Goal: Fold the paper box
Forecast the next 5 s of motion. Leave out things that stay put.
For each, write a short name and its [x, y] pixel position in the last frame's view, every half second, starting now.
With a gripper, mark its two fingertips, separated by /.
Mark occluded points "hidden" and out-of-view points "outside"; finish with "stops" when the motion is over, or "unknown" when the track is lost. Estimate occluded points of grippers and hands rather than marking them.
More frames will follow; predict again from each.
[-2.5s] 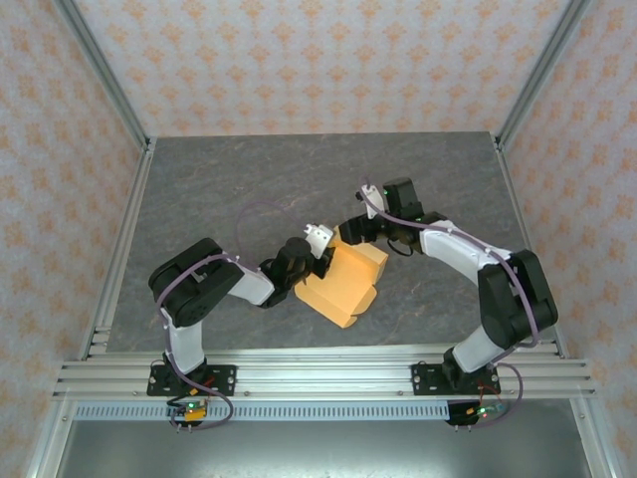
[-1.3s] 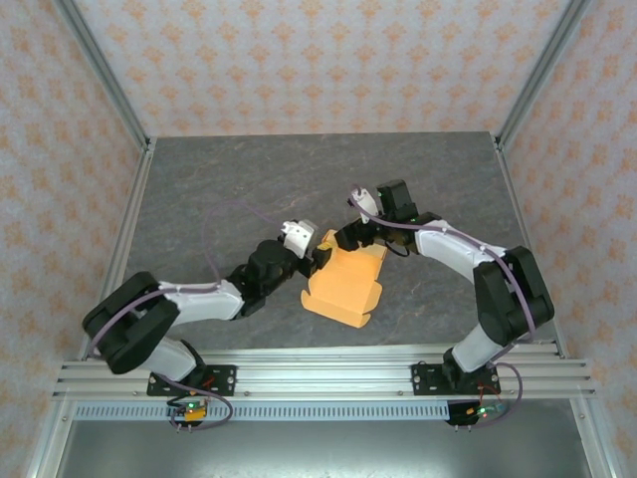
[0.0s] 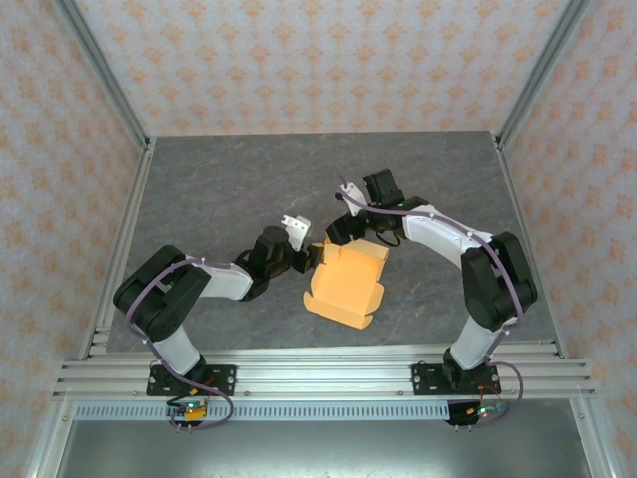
orange paper box: [347, 281] [351, 282] [351, 282] [349, 282] [344, 276] [340, 267] [339, 257] [331, 250] [319, 248] [317, 258] [317, 256]
robot's left gripper: [305, 236]/[321, 245] [288, 241]/[305, 247] [271, 233]/[289, 236] [269, 233]/[287, 236] [261, 228]/[280, 228] [264, 244]/[281, 242] [290, 252]/[307, 250] [312, 235]/[313, 235] [300, 229]/[301, 229] [302, 239]/[303, 240] [301, 238]/[301, 238]
robot's right gripper: [329, 233]/[345, 221] [328, 233]/[349, 219] [320, 246]/[341, 227] [330, 252]/[340, 239] [338, 243]/[348, 235] [351, 226]/[362, 222] [353, 219]/[363, 218] [348, 227]/[368, 224] [355, 215]/[370, 210] [338, 240]/[346, 233] [340, 249]/[351, 242]

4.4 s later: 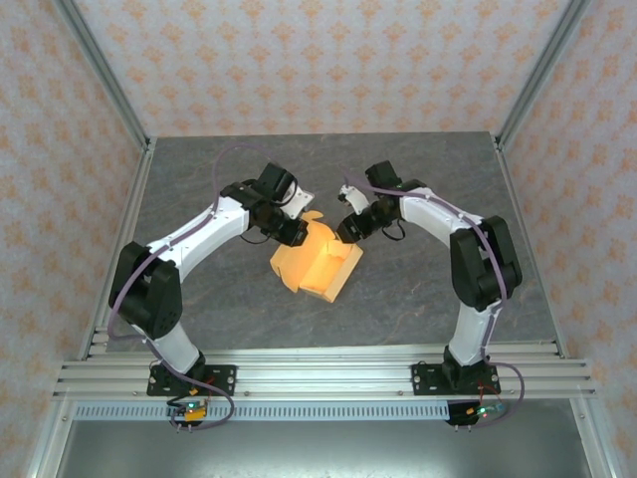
orange paper box: [317, 258] [317, 256] [321, 254] [328, 250] [334, 246] [360, 198] [360, 193] [355, 194] [350, 186] [344, 171] [343, 162]
robot's left gripper: [303, 239]/[303, 239] [300, 241]/[301, 241] [304, 233]/[304, 233] [308, 229]/[311, 230] [278, 201]/[301, 197] [291, 228]/[312, 223] [308, 208]/[325, 204] [318, 207]/[325, 206] [315, 201]/[321, 195] [316, 191]/[320, 184] [316, 185]/[319, 177]
robot's right gripper: [339, 237]/[348, 231] [340, 249]/[351, 242] [340, 251]/[348, 245] [337, 253]/[341, 250] [355, 246]/[356, 245] [378, 201]/[380, 202] [374, 201]/[375, 201] [364, 205]/[369, 206] [374, 185]/[378, 197] [381, 160]/[372, 176] [375, 165]/[365, 182]

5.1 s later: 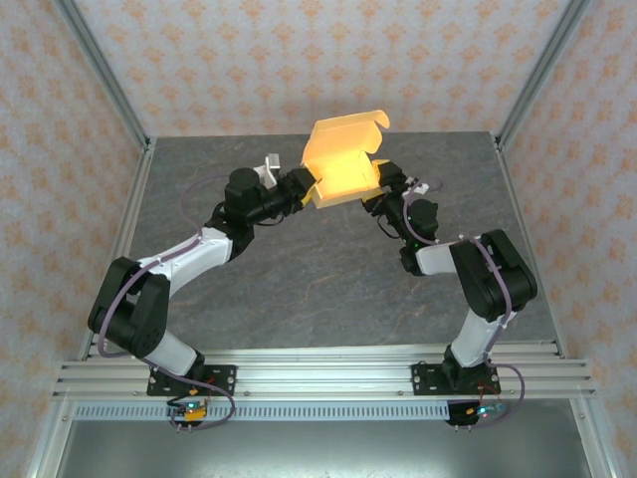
orange paper box: [343, 160] [345, 163] [346, 166] [348, 169] [353, 170] [354, 177] [349, 189] [343, 197] [339, 196] [333, 193] [329, 189]
robot's left gripper: [317, 186]/[320, 177] [321, 188]/[324, 179] [320, 188]/[323, 179] [319, 191]/[323, 183] [322, 187]/[327, 180] [323, 187]/[328, 181] [315, 196]/[324, 194] [309, 199]/[318, 197] [307, 196]/[316, 192] [297, 199]/[306, 193] [297, 202]/[306, 196]
robot's right gripper: [374, 162]/[364, 179] [372, 160]/[363, 174] [367, 165]/[362, 175] [364, 170]/[361, 179] [376, 170]/[369, 186] [380, 165]/[373, 181] [359, 198]/[372, 198] [356, 202]/[369, 200] [352, 210]/[367, 210] [359, 221]/[374, 223] [352, 223]/[362, 219]

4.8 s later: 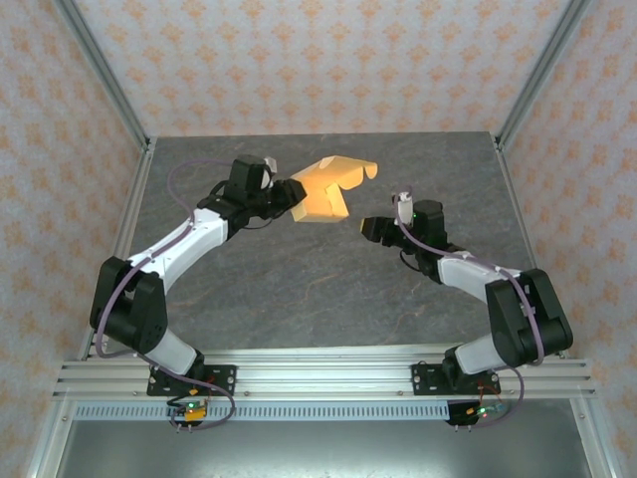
orange paper box: [327, 189] [330, 190] [332, 187] [334, 185] [337, 183] [338, 180] [339, 179] [339, 182] [342, 181] [345, 180] [349, 178]
robot's left gripper: [295, 200]/[304, 193] [299, 202]/[308, 197] [301, 196]/[310, 191] [302, 199]/[311, 195] [305, 200]/[314, 195] [306, 198]/[315, 194] [309, 198]/[318, 194] [309, 202]/[318, 199] [310, 199]/[320, 196] [314, 197]/[323, 194] [315, 195]/[325, 191]
robot's right gripper: [362, 222]/[374, 222] [345, 225]/[354, 221] [344, 213]/[354, 212] [351, 207]/[362, 207] [350, 207]/[358, 207] [346, 200]/[354, 201] [339, 199]/[346, 200] [342, 202]/[353, 204] [344, 202]/[355, 203] [350, 198]/[360, 202] [352, 191]/[364, 196]

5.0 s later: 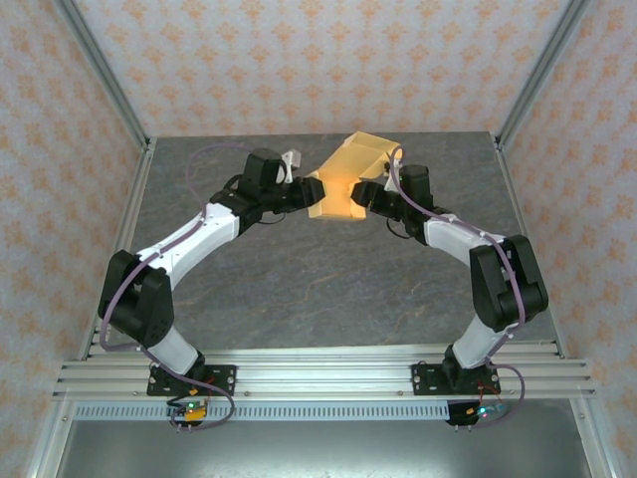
orange paper box: [349, 178] [349, 179] [349, 179] [350, 177] [353, 180] [356, 182] [358, 184] [353, 193] [342, 204] [336, 206] [331, 208]
robot's left gripper: [315, 195]/[325, 191] [317, 195]/[327, 192] [316, 194]/[326, 190] [318, 191]/[328, 188] [319, 191]/[329, 189] [323, 194]/[332, 190] [324, 196]/[333, 192] [328, 212]/[336, 207] [303, 226]/[318, 218] [286, 207]/[306, 204] [295, 199]/[308, 199]
robot's right gripper: [352, 191]/[364, 196] [356, 198]/[361, 199] [347, 199]/[351, 200] [349, 196]/[354, 197] [356, 206]/[363, 207] [357, 211]/[360, 211] [358, 210]/[370, 210] [383, 202]/[402, 207] [403, 201]/[424, 207] [371, 192]/[391, 188] [351, 187]/[364, 182]

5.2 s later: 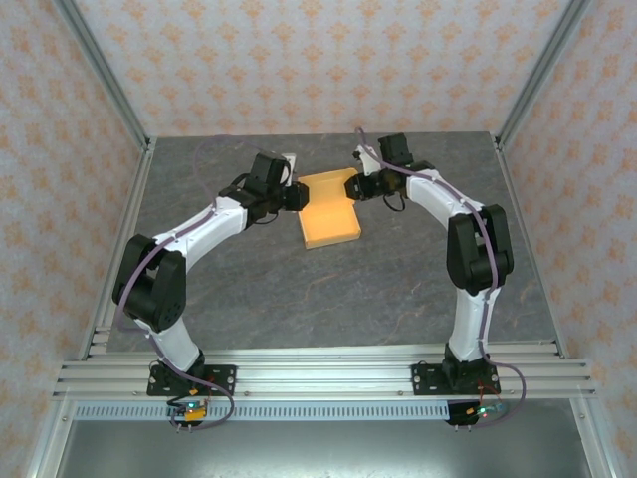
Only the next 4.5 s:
orange paper box: [328, 209] [322, 216] [322, 217] [322, 219] [322, 221] [327, 223] [332, 234] [334, 240] stops
robot's left gripper: [298, 194]/[305, 194] [301, 208]/[308, 207] [286, 201]/[309, 200] [292, 197]/[306, 198] [293, 204]/[305, 203] [298, 221]/[310, 214] [304, 232]/[318, 226] [298, 227]/[322, 223] [266, 225]/[292, 217] [263, 213]/[285, 199]
robot's right gripper: [346, 191]/[352, 189] [347, 213]/[351, 212] [349, 211]/[353, 211] [349, 207]/[352, 207] [347, 208]/[349, 208] [349, 213]/[349, 213] [357, 224]/[357, 224] [358, 229]/[358, 229] [354, 231]/[366, 228] [360, 229]/[384, 228]

